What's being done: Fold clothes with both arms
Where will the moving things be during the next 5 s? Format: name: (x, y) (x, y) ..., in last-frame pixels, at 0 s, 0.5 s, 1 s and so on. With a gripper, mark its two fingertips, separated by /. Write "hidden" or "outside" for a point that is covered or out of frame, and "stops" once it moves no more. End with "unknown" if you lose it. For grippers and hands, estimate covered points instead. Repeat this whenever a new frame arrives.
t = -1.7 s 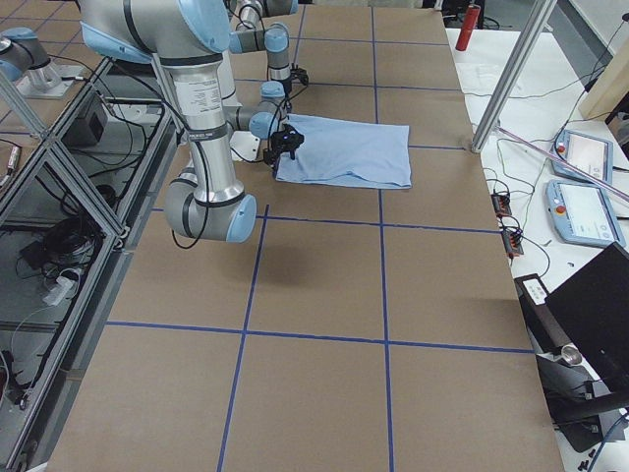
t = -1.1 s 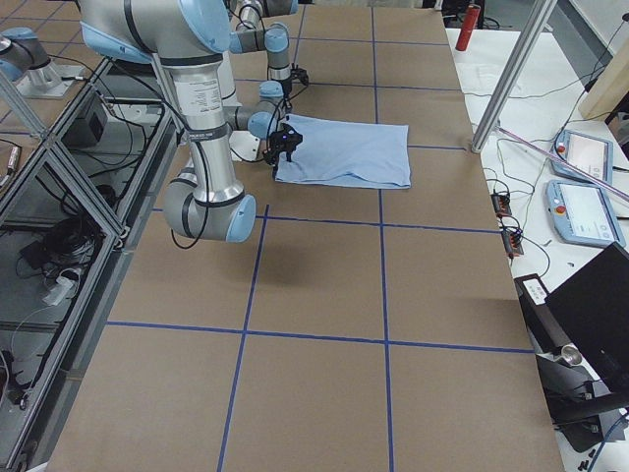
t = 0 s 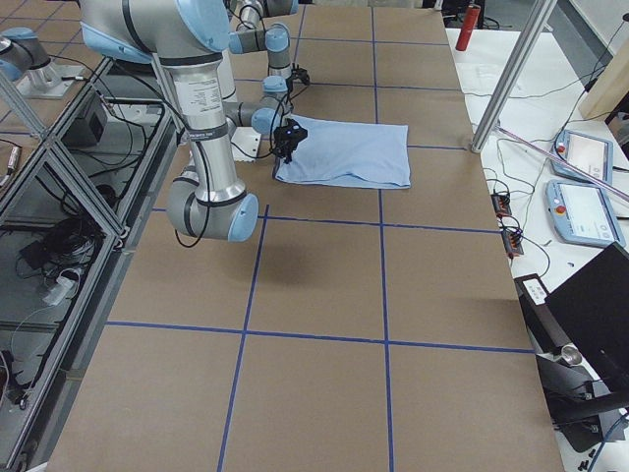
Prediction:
light blue cloth: (344, 152) (344, 152) (344, 152) (344, 152) (343, 153) (343, 153) (342, 153) (333, 151) (324, 148) (318, 146) (329, 149)
robot's left gripper: (288, 121)/(288, 121) (288, 121)/(288, 121) (288, 121)/(288, 121) (288, 121)/(288, 121) (288, 121)/(288, 121) (288, 121)/(288, 121) (288, 120)/(288, 121) (285, 113)/(285, 113) (272, 100)/(272, 100) (267, 95)/(267, 95) (302, 97)/(302, 97)
robot's right gripper: (289, 162)/(287, 163) (291, 158)/(277, 167) (290, 160)/(273, 171) (290, 161)/(275, 170) (288, 162)/(279, 168) (286, 163)/(284, 164) (288, 157)/(287, 157) (285, 149)/(284, 150) (271, 133)/(270, 134) (270, 130)/(269, 131) (297, 135)/(296, 136)

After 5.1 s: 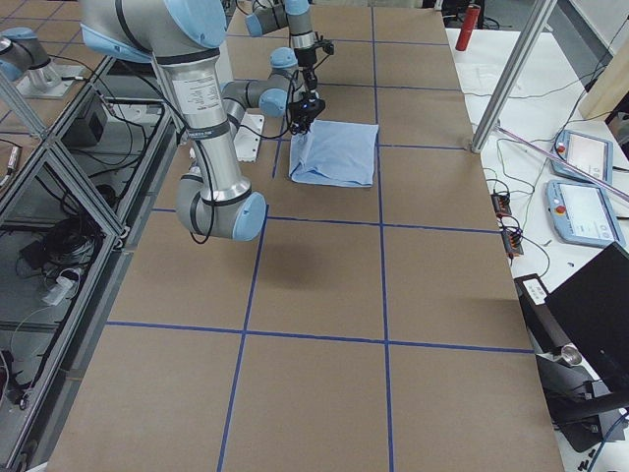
light blue cloth: (332, 149) (338, 150) (343, 151) (347, 152) stops
robot's left gripper: (312, 99)/(312, 99) (339, 111)/(339, 112) (361, 111)/(361, 112) (370, 116)/(370, 116) (382, 110)/(386, 112) (388, 98)/(396, 104) (378, 88)/(384, 92) (377, 86)/(382, 90) stops
robot's right gripper: (307, 135)/(306, 136) (337, 149)/(336, 150) (355, 151)/(354, 151) (363, 150)/(362, 151) (392, 153)/(381, 164) (400, 145)/(386, 160) (373, 144)/(363, 158) (360, 147)/(353, 160) (363, 158)/(360, 170) (367, 165)/(365, 177) (376, 170)/(375, 182)

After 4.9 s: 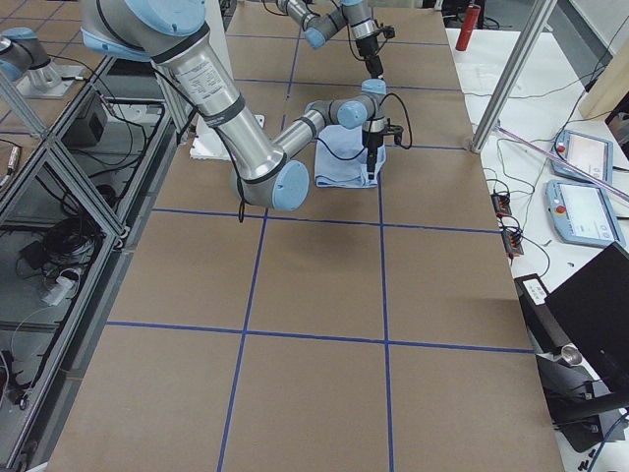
robot's left gripper: (376, 83)/(381, 86) (376, 84)/(381, 87) (381, 76)/(385, 81) (393, 43)/(394, 52) (393, 5)/(389, 16) outside outside/(356, 2) outside stops
robot's right gripper: (372, 167)/(371, 179) (382, 180)/(383, 192) (399, 173)/(400, 187) (422, 190)/(426, 212) (418, 254)/(426, 286) (386, 283)/(393, 321) (375, 279)/(381, 316) (357, 298)/(361, 334) (350, 310)/(352, 347) (365, 308)/(365, 344) (372, 302)/(372, 337)

